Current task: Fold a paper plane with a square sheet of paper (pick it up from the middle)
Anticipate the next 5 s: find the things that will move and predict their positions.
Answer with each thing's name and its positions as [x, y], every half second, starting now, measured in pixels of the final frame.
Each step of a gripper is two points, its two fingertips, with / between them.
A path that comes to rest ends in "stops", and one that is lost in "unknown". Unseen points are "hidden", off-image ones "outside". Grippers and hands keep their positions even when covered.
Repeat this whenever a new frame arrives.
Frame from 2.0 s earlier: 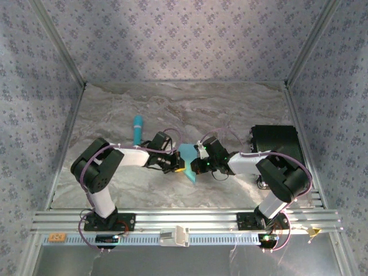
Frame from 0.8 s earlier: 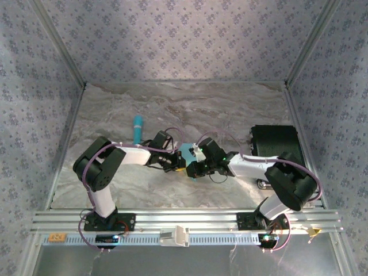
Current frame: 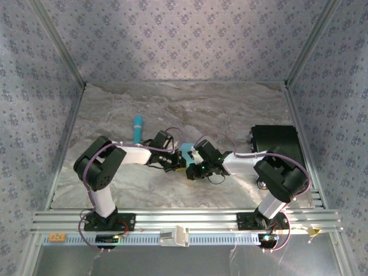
robot's left gripper: [186, 168]/[186, 168] [186, 167]/[186, 167] [186, 167]/[186, 167] [186, 167]/[186, 167] [186, 168]/[186, 168] [187, 168]/[187, 168] [187, 168]/[188, 167] [187, 167]/[187, 167] [180, 161]/[180, 161] [176, 156]/[176, 156] [184, 166]/[184, 166]
robot's right gripper: [187, 176]/[187, 176] [190, 181]/[191, 180] [191, 179]/[192, 179] [188, 177]/[189, 177] [196, 184]/[197, 184] [188, 173]/[189, 173] [190, 175]/[190, 175] stops

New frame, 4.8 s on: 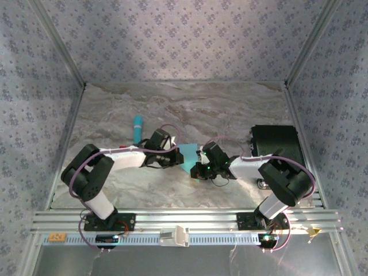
robot's left gripper: [183, 162]/[183, 162] [184, 166]/[184, 166] [184, 165]/[184, 165] [184, 165]/[184, 165] [184, 165]/[184, 165] [184, 164]/[184, 164] [189, 163]/[189, 163] [184, 164]/[184, 164] [176, 159]/[176, 159] [173, 151]/[176, 150] [168, 151]/[175, 149]
robot's right gripper: [191, 175]/[191, 175] [192, 175]/[192, 176] [186, 171]/[186, 171] [195, 180]/[196, 180] [198, 175]/[198, 175] [194, 174]/[194, 174] [194, 174]/[195, 174] [195, 174]/[195, 174] [196, 174]/[196, 174] [200, 163]/[206, 164] [206, 163]/[213, 163]

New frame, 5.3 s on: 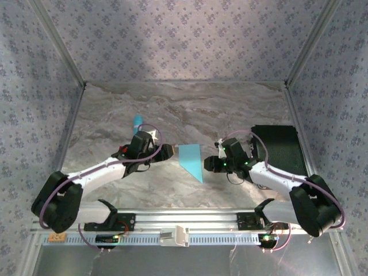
robot's left gripper: [162, 153]/[172, 150] [147, 150]/[164, 147] [148, 150]/[165, 147] [158, 154]/[171, 150] [167, 154]/[179, 150] [173, 155]/[183, 151] [182, 154]/[189, 150] [184, 152]/[184, 152] [180, 149]/[182, 148] [182, 150]/[184, 149] [183, 149]/[184, 149]
robot's right gripper: [205, 164]/[210, 164] [200, 164]/[205, 164] [196, 162]/[200, 162] [198, 160]/[199, 160] [198, 160]/[198, 160] [201, 161]/[201, 161] [202, 160]/[202, 160] [203, 155]/[209, 156] [196, 165]/[204, 161] [192, 171]/[199, 164] [193, 169]/[198, 164]

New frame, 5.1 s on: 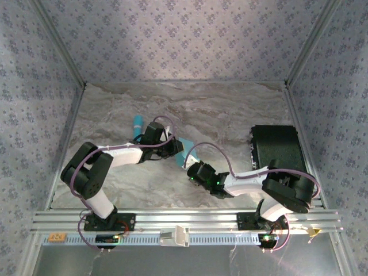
robot's left gripper: [183, 149]/[184, 149] [183, 149]/[184, 149] [184, 148]/[184, 148] [184, 148]/[184, 148] [184, 149]/[184, 149] [184, 149]/[184, 149] [183, 149]/[185, 148] [176, 148]/[184, 143] [176, 148]/[183, 144] [177, 148]/[183, 144] [181, 152]/[183, 151]
robot's right gripper: [193, 169]/[197, 164] [193, 168]/[196, 165] [194, 167]/[195, 166] [194, 168]/[196, 166] [193, 168]/[196, 166] [194, 167]/[196, 166] [195, 166]/[195, 166] [193, 166]/[193, 166] stops

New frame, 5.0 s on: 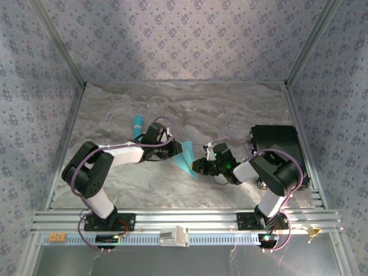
robot's left gripper: [181, 151]/[183, 151] [186, 153]/[188, 152] [189, 153]/[191, 153] [190, 154]/[191, 154] stops
robot's right gripper: [191, 167]/[191, 167] [192, 167]/[192, 167] [192, 166]/[192, 166] [193, 166]/[193, 166] [193, 166]/[193, 166] [193, 166]/[193, 166] [194, 166]/[196, 167] [194, 168]/[196, 169] [196, 169]/[196, 169] [196, 172]/[197, 173] [198, 174]/[198, 174]

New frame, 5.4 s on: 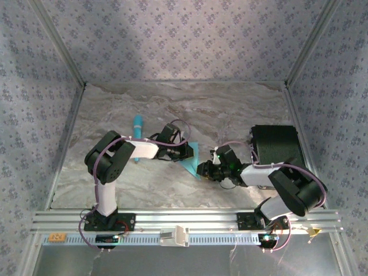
robot's right gripper: [196, 171]/[199, 173] [195, 164]/[199, 166] [194, 165]/[195, 165] [195, 165]/[195, 165] [195, 165]/[195, 165] [195, 165]/[196, 166] [196, 168]/[197, 168] [198, 171]/[199, 172] [198, 172]/[200, 173] [201, 175]/[201, 175] [203, 172]/[204, 173]

